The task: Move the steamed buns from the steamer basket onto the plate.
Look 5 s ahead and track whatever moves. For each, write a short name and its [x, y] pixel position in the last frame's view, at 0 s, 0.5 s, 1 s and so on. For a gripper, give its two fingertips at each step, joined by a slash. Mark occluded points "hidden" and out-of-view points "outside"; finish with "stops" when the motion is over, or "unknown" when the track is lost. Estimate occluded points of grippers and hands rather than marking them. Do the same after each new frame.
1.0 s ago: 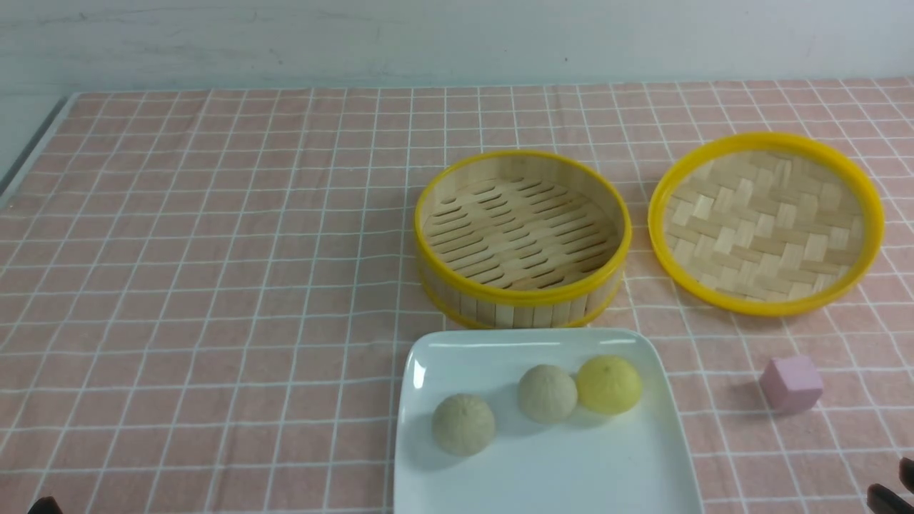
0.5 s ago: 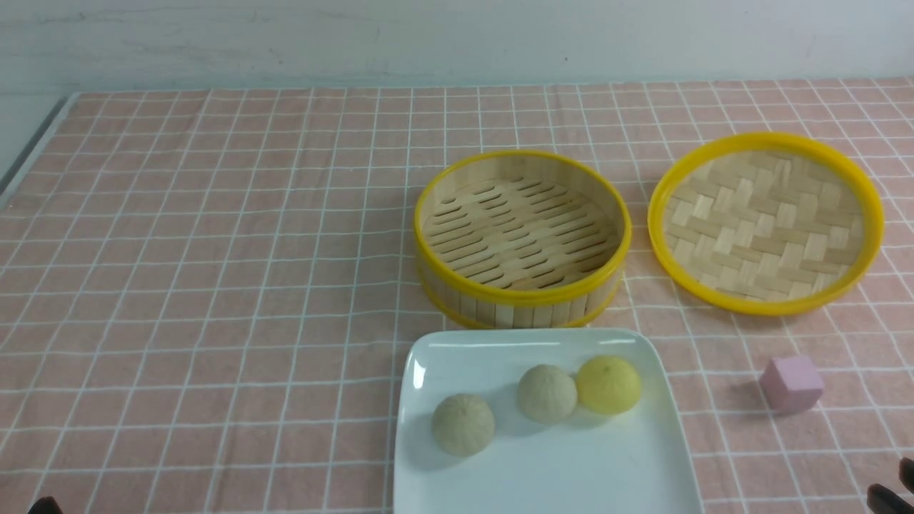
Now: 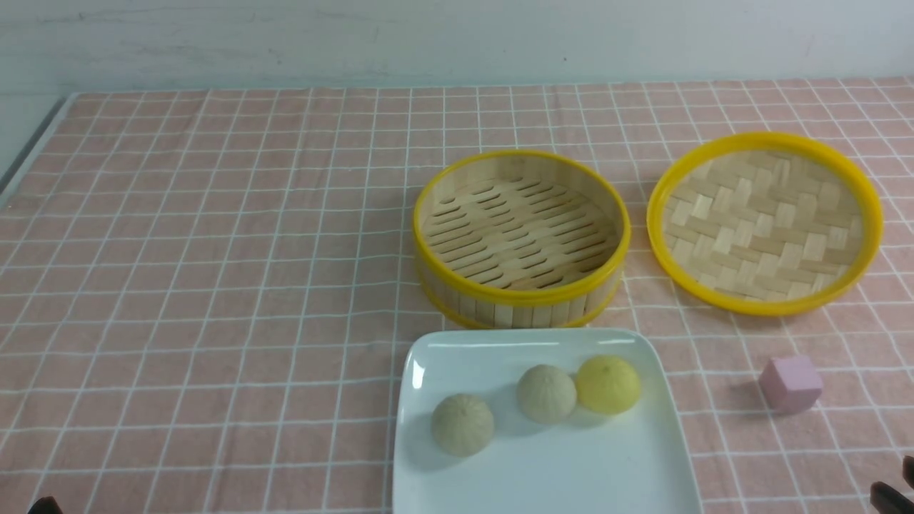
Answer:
robot's right gripper: [873, 497]/[901, 474] outside outside outside outside outside outside stops

